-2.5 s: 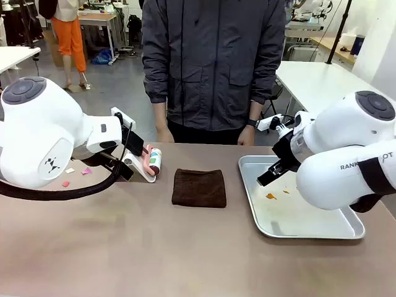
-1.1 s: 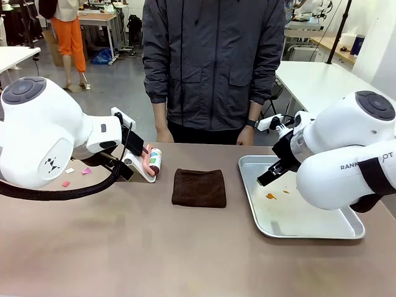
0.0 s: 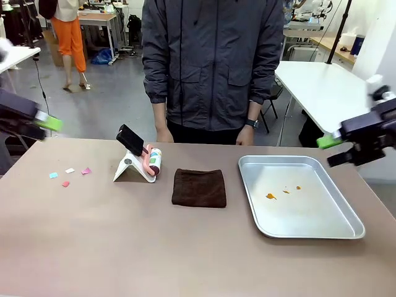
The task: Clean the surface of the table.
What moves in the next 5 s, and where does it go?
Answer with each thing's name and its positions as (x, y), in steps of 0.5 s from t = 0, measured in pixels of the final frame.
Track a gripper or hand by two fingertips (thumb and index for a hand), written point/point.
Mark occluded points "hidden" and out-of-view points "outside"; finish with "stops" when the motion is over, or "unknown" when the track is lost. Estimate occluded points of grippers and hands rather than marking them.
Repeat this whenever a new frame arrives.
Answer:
robot's left gripper: (64, 132)/(50, 140) outside outside outside (0, 128)/(4, 148) (77, 118)/(68, 134) (106, 116)/(91, 130) (125, 124)/(107, 139) (132, 125)/(116, 141) (132, 125)/(115, 141) (136, 128)/(119, 144)
robot's right gripper: (327, 164)/(318, 146) (382, 158)/(383, 131) outside outside (395, 168)/(390, 143) (326, 134)/(307, 118) (254, 152)/(230, 141) (224, 179)/(201, 171) (224, 194)/(201, 186) (224, 195)/(201, 188) (230, 188)/(205, 181)

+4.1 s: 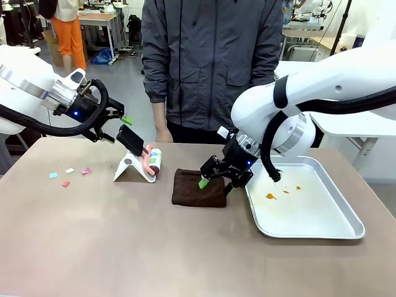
pink lint roller with black handle: (142, 152) (142, 152) (142, 152) (142, 152) (142, 152) (142, 152) (143, 151) (145, 144) (147, 138) (113, 140) (56, 149)
brown cloth: (199, 189) (199, 189) (199, 189) (199, 189) (199, 189) (199, 189) (198, 189) (200, 186) (202, 183) (217, 185) (241, 191)
robot's left gripper: (132, 125)/(116, 141) (132, 125)/(116, 142) (136, 128)/(120, 144) (138, 131)/(122, 147) (139, 135)/(124, 147) (135, 140)/(132, 143) (136, 139)/(132, 143) (136, 139)/(132, 143) (138, 134)/(135, 138) (127, 118)/(126, 120) (51, 131)/(51, 137)
robot's right gripper: (224, 194)/(201, 186) (224, 194)/(201, 187) (230, 188)/(205, 181) (226, 186)/(202, 179) (223, 187)/(203, 181) (216, 188)/(204, 185) (209, 186)/(205, 185) (208, 186)/(205, 185) (199, 180)/(197, 178) (213, 158)/(212, 155) (239, 169)/(238, 165)

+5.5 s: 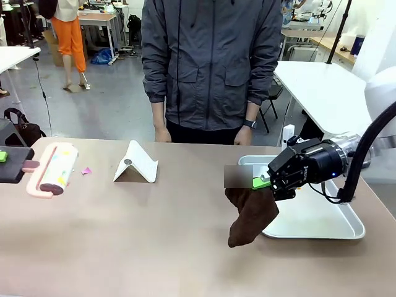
pink lint roller with black handle: (36, 167) (38, 168) (26, 166) hidden hidden hidden hidden hidden hidden hidden hidden
brown cloth: (251, 209) (249, 209) (285, 192) (356, 198) (392, 208) (391, 215) (391, 217) (391, 217) (391, 217) (391, 210) (382, 178)
hand on the right: (235, 144)/(239, 150) (235, 144)/(239, 150) (235, 144)/(239, 150) (235, 145)/(239, 150) (234, 145)/(239, 150) (234, 145)/(238, 150) (234, 144)/(238, 150) (244, 138)/(255, 149) (258, 130)/(278, 148) stops
robot's left gripper: (7, 159)/(11, 165) (9, 159)/(13, 166) outside outside outside outside outside stops
robot's right gripper: (251, 189)/(250, 186) (250, 190)/(249, 187) (284, 174)/(284, 170) (371, 171)/(372, 167) outside outside outside outside outside outside outside

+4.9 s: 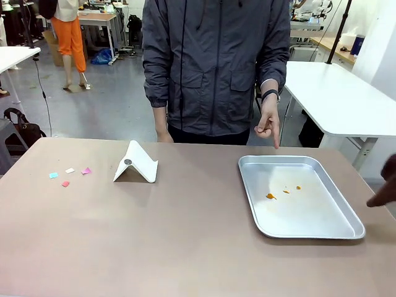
brown cloth: (389, 184) (354, 169) (325, 176) (315, 183) (309, 186) (299, 189) (286, 196) (287, 205) (295, 204) (308, 193) (302, 182)
hand on the left: (173, 144)/(168, 150) (172, 144)/(167, 150) (170, 144)/(165, 150) (166, 143)/(161, 150) (160, 143)/(156, 150) (152, 143)/(148, 150) (149, 145)/(145, 151) (149, 144)/(145, 151) (158, 143)/(153, 150) (177, 142)/(172, 148) (175, 142)/(170, 148)
hand on the right: (258, 131)/(277, 148) (257, 129)/(276, 147) (255, 128)/(273, 147) (250, 126)/(261, 142) (243, 120)/(238, 129) (233, 144)/(237, 147) (233, 144)/(238, 147) (232, 145)/(236, 150) (234, 146)/(238, 150) (244, 145)/(248, 150) (244, 145)/(248, 150)
robot's right gripper: outside (350, 153)/(348, 151) (326, 166)/(324, 165) (313, 179)/(310, 178) (304, 185)/(302, 184) (293, 188)/(291, 187) (274, 195)/(272, 194) (275, 208)/(273, 208) (295, 201)/(293, 201) (304, 185)/(302, 183) (299, 170)/(298, 167)

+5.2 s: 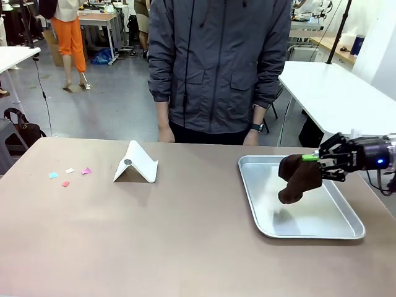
pink lint roller with black handle: hidden hidden hidden hidden hidden hidden hidden hidden (3, 145) (10, 162) (14, 170)
brown cloth: (299, 177) (345, 162) (382, 166) (386, 167) stops
hand on the right: (244, 145)/(248, 150) (236, 145)/(240, 150) stops
robot's right gripper: (304, 161)/(303, 158) (359, 137)/(360, 132) outside outside stops

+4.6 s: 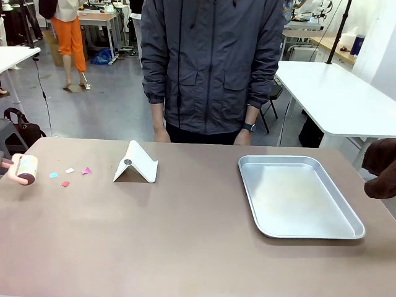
pink lint roller with black handle: (11, 166) (15, 171) (17, 170) (23, 169) (38, 166) (43, 154) (44, 139) (45, 124) (30, 141) (16, 157) (1, 173)
blue paper scrap: (53, 175) (53, 175) (53, 175) (53, 175) hidden hidden hidden (82, 119) (55, 139) (28, 159) (1, 179)
red paper scrap: (66, 184) (66, 184) (66, 184) (66, 184) hidden hidden hidden (80, 134) hidden hidden hidden
robot's left gripper: outside outside outside (5, 159)/(1, 164) (24, 156)/(20, 161) (49, 154)/(45, 159) (70, 151)/(66, 156) (33, 118)/(35, 124) outside outside outside

